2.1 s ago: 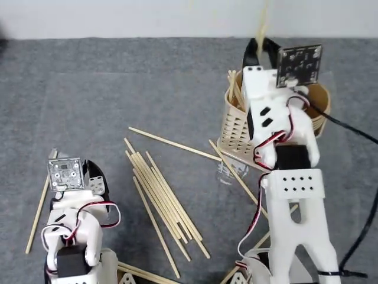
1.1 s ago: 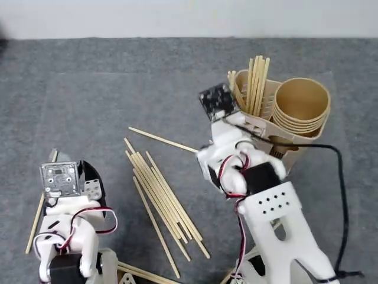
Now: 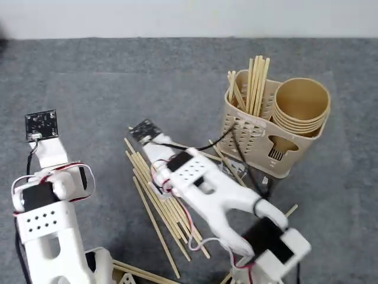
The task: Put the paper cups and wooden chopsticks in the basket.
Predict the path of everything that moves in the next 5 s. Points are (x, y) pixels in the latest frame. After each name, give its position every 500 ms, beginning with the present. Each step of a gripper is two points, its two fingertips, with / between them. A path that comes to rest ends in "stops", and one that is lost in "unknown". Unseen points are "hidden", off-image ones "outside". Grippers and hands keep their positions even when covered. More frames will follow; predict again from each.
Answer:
wooden chopstick: (174, 205) (177, 206) (180, 208) (182, 211) (182, 209) (183, 208) (184, 201) (184, 176) (209, 106) (238, 59) (249, 56)
wooden chopstick: (162, 196) (165, 194) (168, 193) (169, 195) (169, 195) (169, 194) (172, 187) (177, 166) (204, 97) (238, 53) (251, 52)
wooden chopstick: (174, 196) (177, 194) (180, 193) (183, 194) (186, 192) stops
left gripper: (67, 180)/(72, 179) (70, 184)/(75, 183) (72, 187)/(77, 185) stops
right gripper: (158, 189)/(171, 180) (158, 187)/(170, 178) (158, 184)/(170, 176) (162, 183)/(175, 175) (159, 188)/(172, 179) (158, 190)/(169, 182) (162, 180)/(169, 176) (169, 161)/(175, 157) (198, 83)/(206, 79) (230, 29)/(241, 26) (246, 31)/(259, 29)

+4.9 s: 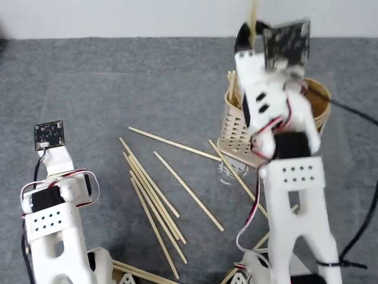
wooden chopstick: (250, 47) (245, 89) (244, 97) stops
wooden chopstick: (251, 43) (249, 92) stops
wooden chopstick: (149, 177) (149, 177) (149, 177) (149, 177) (149, 177) (153, 176) (158, 174) (159, 173) (157, 175) (151, 172) (144, 169)
wooden chopstick: (151, 196) (151, 196) (151, 196) (151, 196) (151, 196) (154, 194) (161, 191) (162, 190) (161, 190) (156, 191) (150, 193)
wooden chopstick: (157, 199) (157, 199) (157, 199) (157, 199) (157, 199) (161, 197) (167, 194) (168, 193) (167, 194) (162, 196) (155, 197)
wooden chopstick: (158, 217) (158, 217) (158, 217) (159, 216) (160, 216) (162, 214) (165, 212) (166, 212) (162, 215) (148, 217) (133, 220)
wooden chopstick: (155, 228) (155, 228) (155, 228) (155, 228) (155, 228) (155, 228) (155, 228) (155, 228) (155, 228) (141, 228) (123, 228)
left gripper: (73, 188)/(78, 186) (73, 188)/(78, 186) (77, 182)/(83, 182) (97, 177)/(105, 178) (117, 171)/(126, 174) (126, 167)/(139, 169) (127, 162)/(146, 162) (139, 162)/(159, 163) (140, 170)/(160, 172) (139, 170)/(155, 171) (138, 168)/(149, 169)
right gripper: (246, 24)/(258, 22) (244, 60)/(263, 58) (209, 131)/(228, 122) (211, 145)/(227, 138) (212, 159)/(227, 153) (214, 164)/(228, 158) (216, 162)/(230, 157) stops

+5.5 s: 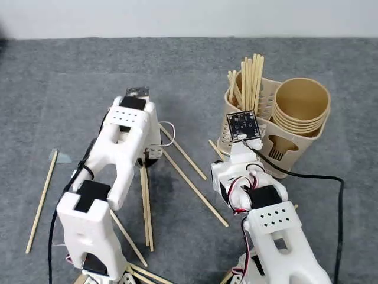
wooden chopstick: (137, 166) (162, 116) (187, 66) (234, 30) (251, 50) (263, 104) stops
wooden chopstick: (144, 195) (144, 195) (144, 195) (144, 195) (144, 195) (144, 195) (144, 195) (144, 195) (144, 195) (144, 181) (144, 159)
wooden chopstick: (118, 222) (118, 222) (118, 222) (118, 222) (118, 222) (118, 222) (118, 222) (118, 222) (118, 222) (114, 222) (109, 222)
left gripper: (136, 166)/(142, 167) (156, 104)/(163, 105) (176, 43)/(184, 42) (222, 0)/(229, 0) (250, 31)/(262, 34) (226, 31)/(243, 33) (140, 91)/(161, 93) (125, 123)/(147, 125) (127, 148)/(149, 149) (132, 144)/(149, 145) (138, 121)/(147, 122)
right gripper: (217, 162)/(231, 157) (220, 175)/(233, 170) (223, 189)/(236, 183) (224, 196)/(237, 191) stops

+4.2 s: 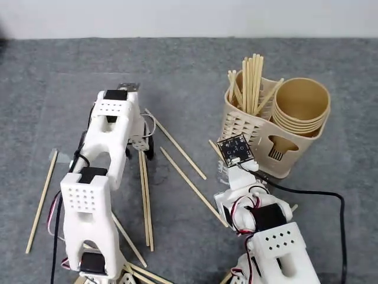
wooden chopstick: (144, 195) (144, 172) (144, 149) (176, 73) (217, 49) (250, 88) (262, 108) stops
wooden chopstick: (118, 222) (112, 222) (106, 222) stops
left gripper: (128, 158)/(150, 159) (134, 135)/(148, 136) (140, 112)/(147, 113) (159, 29)/(165, 27) (196, 2)/(202, 1) (190, 24)/(210, 26) (107, 71)/(134, 69) (32, 130)/(56, 126) (23, 161)/(43, 159) (33, 171)/(50, 173) (41, 170)/(50, 173)

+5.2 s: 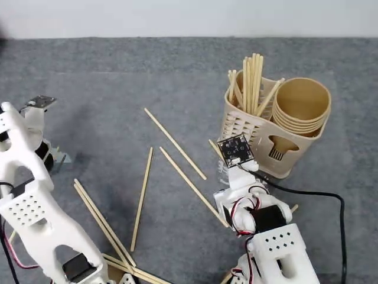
wooden chopstick: (194, 187) (194, 187) (194, 187) (187, 191) (200, 176) (252, 108) (278, 56) (269, 59) (236, 111) stops
wooden chopstick: (34, 195) (13, 170) (12, 163) (17, 159) (33, 131) (84, 78) (90, 77) (94, 77) (143, 53) (209, 44) (235, 49)
left gripper: (43, 167)/(49, 170) (21, 148)/(27, 150) (14, 146)/(21, 147) (20, 140)/(26, 141) (32, 108)/(38, 108) (82, 64)/(88, 64) (89, 59)/(94, 59) (91, 58)/(96, 58) (142, 25)/(149, 26) (198, 4)/(205, 4) (229, 14)/(236, 15)
right gripper: (223, 195)/(236, 190) (192, 193)/(206, 185) (176, 188)/(189, 178) (177, 183)/(182, 179) (184, 162)/(190, 157) (244, 84)/(253, 82) (281, 26)/(288, 27) (269, 43)/(276, 43) (268, 76)/(288, 76) (246, 137)/(254, 137) (241, 151)/(246, 150)

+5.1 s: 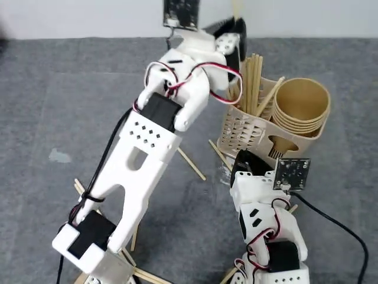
wooden chopstick: (238, 50) (256, 108) (256, 108) (256, 108) (256, 108) (256, 108) (256, 108) (256, 108) (256, 108) (256, 108) hidden
wooden chopstick: (175, 144) (175, 144) (175, 144) (175, 144) (175, 144) (176, 144) (177, 143) (177, 146) (181, 124) (194, 102) (204, 96)
left gripper: (233, 18)/(241, 19) (227, 31)/(254, 38) (147, 51)/(173, 53) (77, 78)/(100, 76) (55, 132)/(72, 128) (69, 160)/(83, 157) (69, 162)/(84, 159) (70, 162)/(84, 159) (74, 160)/(89, 158) (106, 167)/(121, 169) (122, 178)/(138, 180)
right gripper: (241, 151)/(246, 150) (241, 151)/(246, 150) (235, 150)/(240, 149) (222, 147)/(229, 145) (186, 143)/(197, 136) (166, 147)/(178, 139) (165, 144)/(177, 136) (163, 141)/(170, 136) (167, 117)/(172, 113) (182, 89)/(188, 85) (197, 89)/(204, 85)

